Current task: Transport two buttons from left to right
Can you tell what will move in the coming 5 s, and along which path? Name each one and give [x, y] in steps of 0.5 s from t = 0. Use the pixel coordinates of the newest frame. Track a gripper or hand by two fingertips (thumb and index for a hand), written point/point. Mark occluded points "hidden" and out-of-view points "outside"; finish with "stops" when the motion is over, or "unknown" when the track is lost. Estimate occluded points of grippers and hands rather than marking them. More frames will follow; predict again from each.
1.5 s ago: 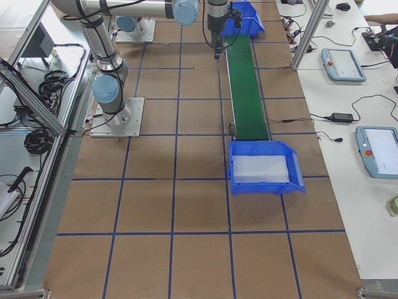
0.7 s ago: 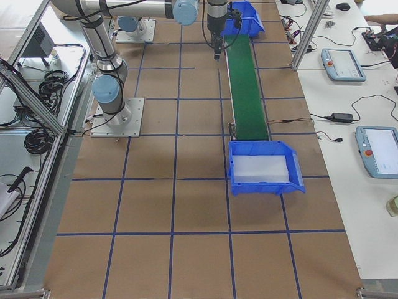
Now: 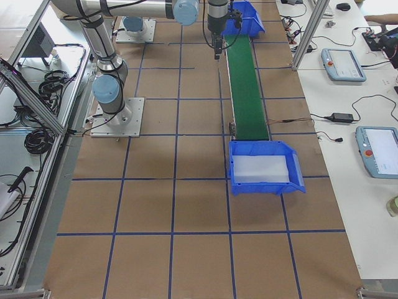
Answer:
robot's left gripper: outside/[231, 2] [233, 8]/[236, 15] [231, 14]/[234, 21] [230, 17]/[233, 24] [230, 19]/[232, 26] [229, 22]/[231, 27] [229, 21]/[230, 24] [226, 7]/[227, 10] outside [227, 11]/[229, 15] [235, 28]/[237, 32]

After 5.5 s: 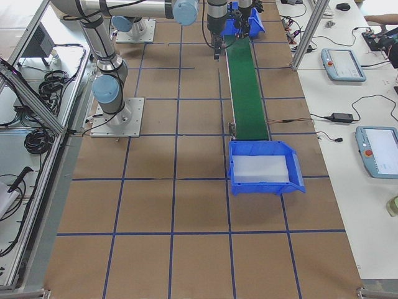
red-capped push button: [243, 35] [244, 38] [244, 41] [244, 45] [245, 46] [245, 48] [245, 49] [246, 51] [246, 53] stops
robot's left gripper: [243, 33]/[245, 37] [245, 34]/[247, 40] [242, 20]/[245, 28] outside/[238, 3] [238, 0]/[239, 7] [243, 7]/[244, 14] [245, 11]/[245, 18] [244, 14]/[246, 21] [245, 16]/[246, 23] [247, 17]/[248, 24] [248, 18]/[249, 24]

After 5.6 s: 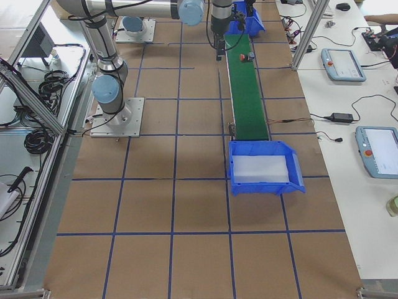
red-capped push button: [247, 57] [247, 59] [247, 60] [247, 62] [248, 63] [248, 65] [248, 66] [248, 68] [249, 69] [249, 71] [250, 73]
robot's left gripper: [248, 18]/[249, 22] [245, 9]/[246, 12] outside outside [234, 11]/[236, 15] [236, 25]/[237, 29] [236, 30]/[238, 33] [237, 23]/[240, 31] [233, 4]/[236, 12] outside outside
robot's right gripper: [216, 48]/[219, 60] [216, 48]/[219, 60] [216, 48]/[219, 61] [223, 54]/[226, 66] [233, 60]/[236, 72] [245, 60]/[248, 72] [252, 60]/[255, 72] [255, 60]/[259, 72] [256, 62]/[259, 73] [256, 64]/[260, 75] [258, 69]/[259, 72]

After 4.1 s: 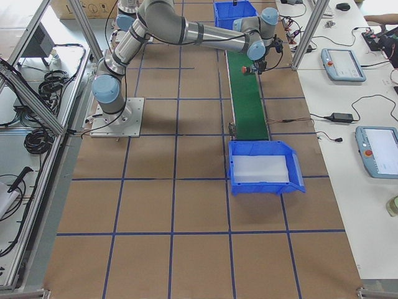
red-capped push button: [249, 70] [249, 71] [250, 73] [250, 75] [250, 77] [251, 79] [251, 80] [251, 82] [254, 90] [257, 103] [254, 121]
robot's left gripper: outside/[234, 6] outside outside outside stops
robot's right gripper: [256, 63]/[259, 74] [256, 64]/[260, 75] [258, 70]/[259, 72] [262, 79]/[262, 80] [261, 75]/[264, 83] [260, 70]/[264, 82] [256, 71]/[260, 83] [254, 76]/[257, 85] [257, 82]/[259, 87] [262, 98]/[265, 104] [261, 119]/[265, 126]

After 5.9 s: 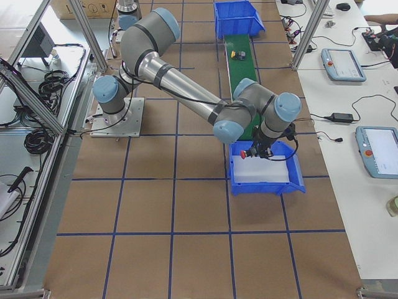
red-capped push button: [249, 153] [250, 158] [251, 163] [250, 165] stops
yellow-capped push button: [238, 55] [238, 57] [239, 58] [239, 60] [239, 61] [239, 63] [240, 64] [240, 66] [240, 67] [241, 69] [241, 71]
human hand: outside outside outside outside outside outside outside outside outside [368, 22]/[364, 19] [360, 18]/[354, 15]
robot's right gripper: [254, 148]/[258, 156] [255, 154]/[258, 162] [255, 158]/[258, 166] [254, 161]/[257, 169] [253, 162]/[256, 170] [252, 161]/[256, 172] [257, 154]/[262, 166] [265, 136]/[271, 147] [273, 103]/[279, 112] [267, 81]/[271, 90] [259, 70]/[260, 79]

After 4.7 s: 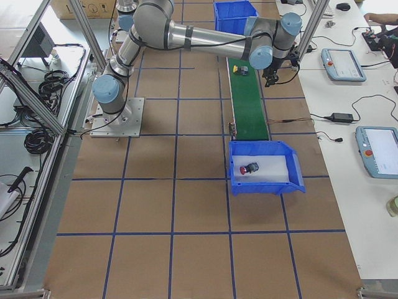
yellow-capped push button: [241, 70] [241, 71] [241, 73] [241, 75] [241, 77] [242, 79] [242, 81] [240, 83] [240, 85] [240, 87] [241, 89]
human hand: [368, 22]/[364, 19] [356, 16]/[350, 13] [344, 11]/[336, 7] [344, 11]/[335, 7] [344, 11]/[335, 7] [344, 11]/[336, 7] [344, 11]/[336, 7] outside outside outside [336, 3]/[331, 2]
robot's right gripper: [264, 77]/[267, 86] [257, 68]/[257, 77] [253, 66]/[254, 74] [253, 68]/[254, 75] [253, 73]/[254, 80] [252, 75]/[253, 82] [252, 77]/[253, 85] [249, 82]/[250, 87] [250, 82]/[251, 87] [252, 77]/[253, 90] [250, 83]/[251, 96]

